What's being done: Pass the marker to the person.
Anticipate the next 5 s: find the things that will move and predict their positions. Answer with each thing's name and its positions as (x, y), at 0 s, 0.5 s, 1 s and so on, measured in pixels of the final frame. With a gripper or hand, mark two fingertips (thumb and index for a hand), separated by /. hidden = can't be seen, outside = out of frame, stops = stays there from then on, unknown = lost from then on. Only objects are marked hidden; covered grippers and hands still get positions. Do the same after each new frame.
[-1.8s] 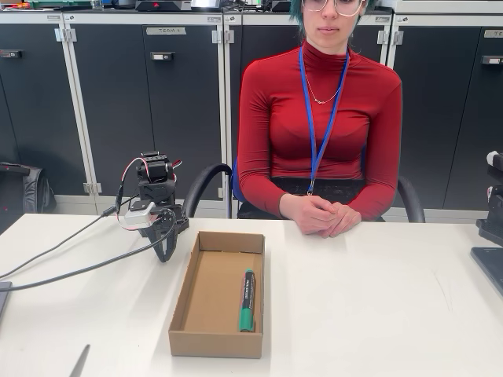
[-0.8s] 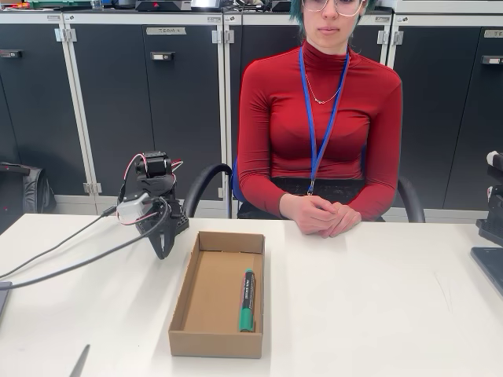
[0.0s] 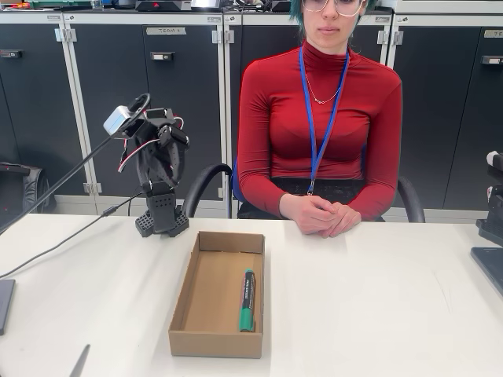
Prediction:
grey USB hub: (3, 305) (14, 302) (22, 299) (23, 299) (14, 302) (10, 303) (9, 304) (9, 304) (5, 305) stops
gripper: (184, 189)/(184, 188) (244, 191)/(244, 190) (270, 205)/(271, 205) (252, 224)/(252, 223) (247, 241)/(251, 240) (241, 251)/(255, 247) (241, 255)/(255, 252) (239, 261)/(253, 258) (231, 286)/(246, 283) (241, 294)/(258, 289) (245, 304)/(264, 299)

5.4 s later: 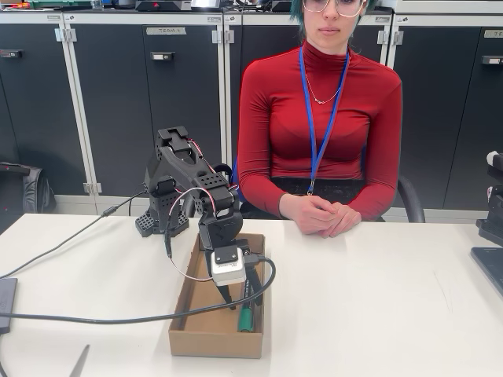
green-capped marker: (248, 301) (240, 302) (233, 302) (232, 283) (238, 238) (281, 154) (293, 152) (306, 150) (318, 148) (314, 155) (320, 167)
grey USB hub: (4, 305) (4, 305) (4, 305) (5, 305) (8, 304) (28, 297) (42, 294) (57, 292) (72, 289) stops
hand on the left: (336, 210)/(338, 218) (336, 210)/(338, 218) (336, 210)/(338, 217) (319, 208)/(333, 217) (280, 204)/(322, 219) (276, 195)/(332, 208) (276, 189)/(329, 201) (275, 182)/(327, 194) (275, 176)/(325, 187) (275, 178)/(324, 187) (276, 179)/(324, 192)
hand on the right: (329, 208)/(319, 231) (329, 208)/(319, 231) (329, 208)/(319, 231) (328, 210)/(319, 231) (325, 214)/(319, 232) (321, 218)/(318, 232) stops
gripper: (246, 308)/(271, 301) (236, 309)/(254, 305) (232, 308)/(240, 307) (240, 293)/(248, 291) (251, 244)/(259, 240) (290, 166)/(296, 158) (323, 136)/(327, 128) (329, 136)/(331, 131) (317, 155)/(320, 149) (313, 161)/(317, 155) (313, 162)/(321, 150)

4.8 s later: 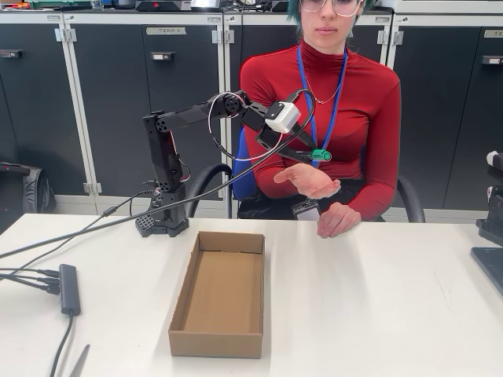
green-capped marker: (313, 156) (330, 180) (342, 190) (315, 215) (237, 280) (246, 302) stops
hand on the left: (274, 180)/(322, 191) (291, 179)/(333, 195) (342, 187)/(358, 205) (321, 209)/(326, 225) (246, 259)/(231, 278) (277, 230)/(268, 251) (349, 169)/(359, 189) (348, 178)/(358, 195) (347, 187)/(358, 201) stops
hand on the right: (321, 218)/(318, 232) (321, 218)/(318, 232) (321, 218)/(318, 232) (321, 218)/(318, 232) (321, 218)/(319, 232) (325, 210)/(320, 227) (340, 175)/(324, 206) (333, 179)/(319, 201) (325, 184)/(315, 197) stops
gripper: (313, 161)/(317, 155) (314, 161)/(327, 141) (313, 163)/(327, 143) (314, 161)/(327, 141) (311, 166)/(326, 145) (308, 169)/(324, 149) (305, 162)/(320, 141) stops

